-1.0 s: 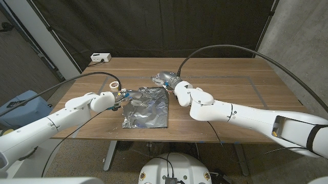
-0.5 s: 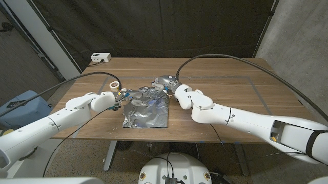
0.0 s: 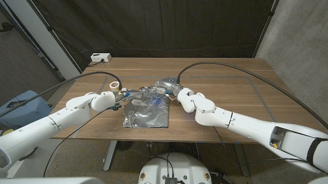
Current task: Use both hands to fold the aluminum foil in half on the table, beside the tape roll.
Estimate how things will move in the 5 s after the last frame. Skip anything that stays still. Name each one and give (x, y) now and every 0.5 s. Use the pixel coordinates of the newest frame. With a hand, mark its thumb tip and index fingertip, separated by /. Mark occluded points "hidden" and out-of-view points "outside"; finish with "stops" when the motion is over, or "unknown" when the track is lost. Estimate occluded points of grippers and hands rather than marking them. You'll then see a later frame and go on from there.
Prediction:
right robot hand: (153, 88)/(152, 86) (155, 90)/(153, 88) (155, 93)/(154, 90) (156, 95)/(154, 91) (156, 96)/(154, 92) (157, 96)/(155, 92) (157, 95)/(155, 92) (158, 95)/(156, 92) (159, 97)/(157, 94) (161, 101)/(158, 97) (161, 102)/(159, 97)

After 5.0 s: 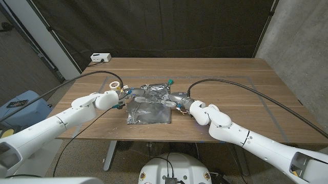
left robot hand: (151, 101)/(155, 93) (151, 101)/(155, 93) (152, 101)/(155, 94) (152, 98)/(154, 91) (153, 96)/(153, 89) (154, 95)/(152, 88) (154, 94)/(152, 87) (154, 95)/(152, 88) stops
right robot hand: (161, 102)/(159, 97) (162, 100)/(161, 96) (163, 99)/(162, 94) (163, 99)/(162, 94) (161, 101)/(161, 96) (158, 104)/(160, 99) (154, 106)/(157, 101) (149, 109)/(153, 103) (147, 111)/(151, 107) (150, 114)/(151, 110) (151, 115)/(152, 111)

